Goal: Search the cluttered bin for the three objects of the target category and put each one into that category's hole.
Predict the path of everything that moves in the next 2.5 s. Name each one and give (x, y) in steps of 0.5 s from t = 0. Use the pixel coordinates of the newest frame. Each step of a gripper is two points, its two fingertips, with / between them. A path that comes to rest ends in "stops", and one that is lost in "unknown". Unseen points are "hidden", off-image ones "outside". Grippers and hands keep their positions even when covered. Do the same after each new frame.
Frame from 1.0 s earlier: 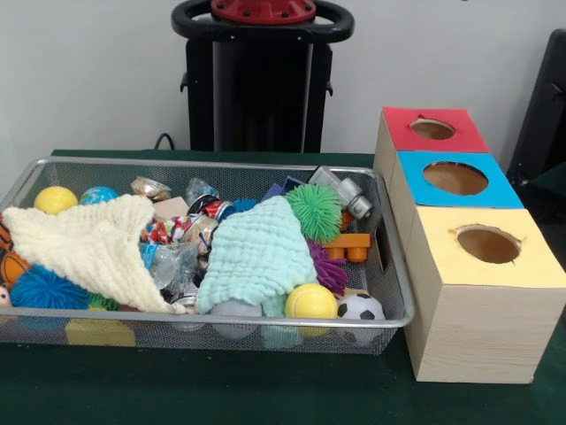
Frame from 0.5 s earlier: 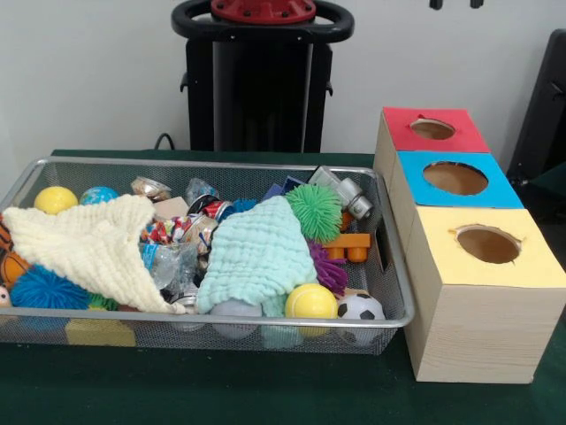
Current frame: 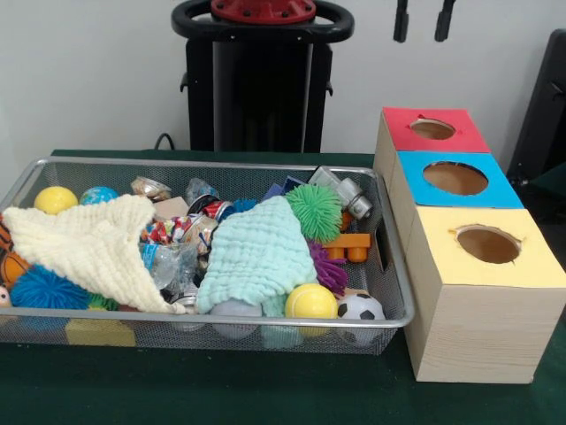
gripper: (425, 45)/(396, 46) (391, 92)/(365, 94) (357, 121)/(334, 125) (321, 140)/(297, 145) (292, 160)/(267, 167) (281, 171)/(255, 180)

